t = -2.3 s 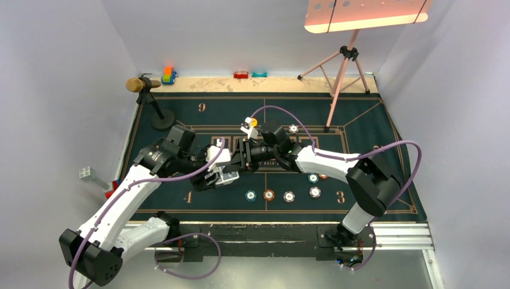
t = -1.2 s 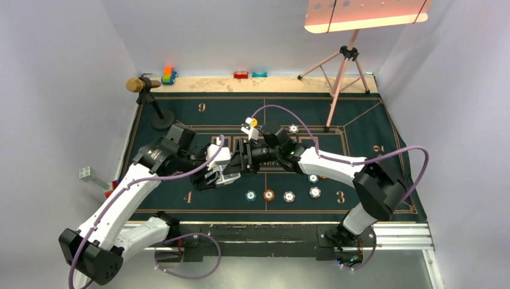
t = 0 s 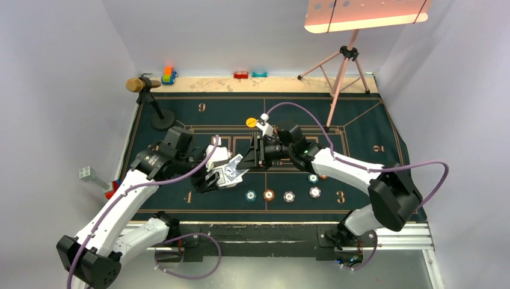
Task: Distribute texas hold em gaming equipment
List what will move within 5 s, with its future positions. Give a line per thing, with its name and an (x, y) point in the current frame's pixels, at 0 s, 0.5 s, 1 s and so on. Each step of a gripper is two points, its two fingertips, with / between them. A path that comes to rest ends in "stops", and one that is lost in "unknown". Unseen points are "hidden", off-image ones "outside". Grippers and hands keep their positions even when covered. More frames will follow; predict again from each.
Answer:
blue-backed playing card: (234, 169) (240, 165) (250, 149) (230, 147) (207, 149) (202, 154) (202, 154) hidden hidden hidden hidden
robot's right gripper: (237, 167)/(241, 168) (246, 164)/(246, 164) (256, 148)/(256, 148) (227, 140)/(227, 140) (205, 149)/(205, 150) (200, 145)/(212, 148) (236, 129)/(250, 132) (239, 162)/(250, 162) (232, 168)/(242, 169) (235, 168)/(244, 169) (242, 163)/(247, 163)

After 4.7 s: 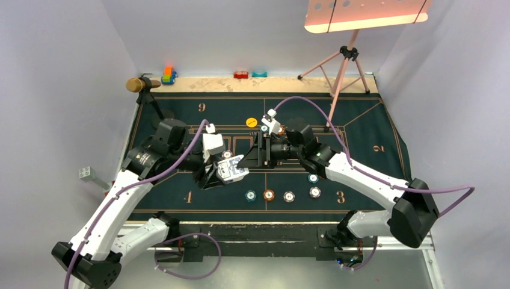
robot's right gripper: (238, 165)/(246, 166) (242, 161)/(249, 162) (224, 171)/(230, 173) (223, 168)/(224, 169) (224, 169)/(225, 170) (224, 169)/(226, 171) (227, 169)/(233, 171) (232, 167)/(237, 168) (241, 159)/(245, 160) (232, 161)/(238, 162) (238, 165)/(243, 165)

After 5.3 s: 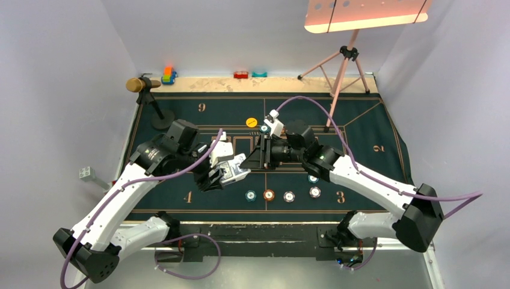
deck of playing cards: (232, 172) (233, 172) (233, 174) (231, 173) (229, 172) (227, 173) (223, 175) (220, 176) (221, 175) (225, 168) (227, 167)
blue-backed playing card: (234, 168) (235, 168) (236, 172) (234, 171) (231, 170) (229, 171) (226, 172) (223, 173) (223, 171) (225, 166) (228, 164)
robot's left gripper: (221, 168)/(224, 186) (222, 168)/(224, 185) (223, 169)/(226, 186) (218, 161)/(223, 186) (222, 158)/(225, 184) (223, 163)/(225, 182) (221, 163)/(224, 181) (220, 165)/(224, 181) (210, 152)/(217, 178) (197, 160)/(204, 188) (214, 153)/(219, 181)
robot's right gripper: (242, 165)/(245, 165) (247, 166)/(252, 166) (230, 166)/(234, 167) (225, 167)/(226, 167) (223, 164)/(224, 165) (221, 164)/(225, 167) (221, 166)/(227, 169) (222, 171)/(224, 172) (227, 168)/(228, 169) (230, 165)/(232, 166) (233, 164)/(235, 164)

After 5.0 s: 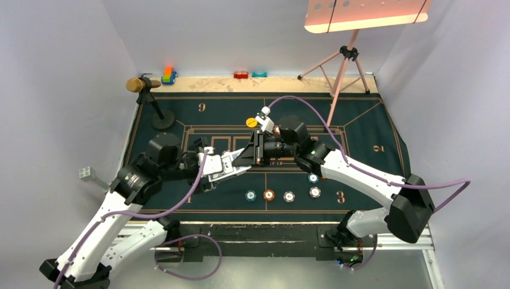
blue-backed playing card: (229, 164) (230, 164) (231, 165) (231, 166) (232, 166) (234, 166) (235, 166) (236, 165) (239, 163) (246, 159) (254, 148)
robot's left gripper: (214, 153)/(219, 180) (219, 157)/(222, 184) (221, 162)/(223, 182) (221, 161)/(225, 185) (223, 163)/(225, 182) (223, 162)/(227, 183) (223, 164)/(226, 182) (222, 168)/(226, 185) (222, 169)/(226, 185) stops
robot's right gripper: (233, 164)/(235, 165) (233, 164)/(235, 165) (234, 165)/(235, 166) (234, 164)/(235, 165) (234, 165)/(236, 165) (233, 163)/(235, 163) (232, 162)/(236, 164) (234, 163)/(242, 165) (243, 157)/(247, 158) (249, 154)/(250, 154) (257, 147)/(257, 147)

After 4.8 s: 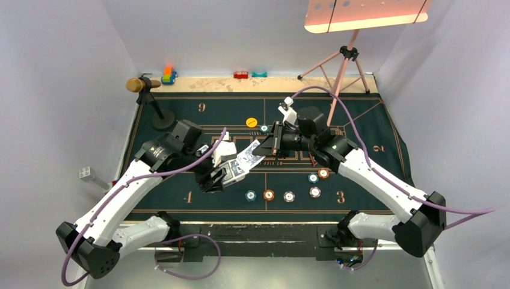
blue-backed playing card: (251, 156) (262, 131) (270, 115) stops
robot's right gripper: (254, 152)/(254, 152) (270, 127)/(270, 127) (271, 113)/(271, 113) (271, 106)/(277, 110) (279, 101)/(290, 107) (253, 143)/(266, 144) (233, 166)/(245, 165) (230, 167)/(238, 168) (236, 162)/(242, 163) (236, 162)/(245, 163) (231, 166)/(237, 167)

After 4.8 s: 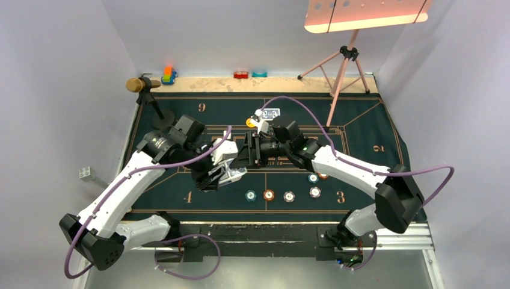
blue-backed playing card: (233, 170) (235, 169) (236, 168) (241, 167) (243, 166) (243, 166) (247, 164) (251, 160) (257, 156) (274, 162) (289, 170)
robot's right gripper: (231, 166)/(238, 167) (236, 164)/(240, 164) (242, 161)/(244, 161) (250, 158)/(250, 158) (247, 156)/(254, 157) (242, 164)/(247, 164) (247, 166)/(248, 166) (253, 161)/(254, 161) (262, 152)/(263, 152) (288, 158)/(289, 158) (296, 164)/(298, 165)

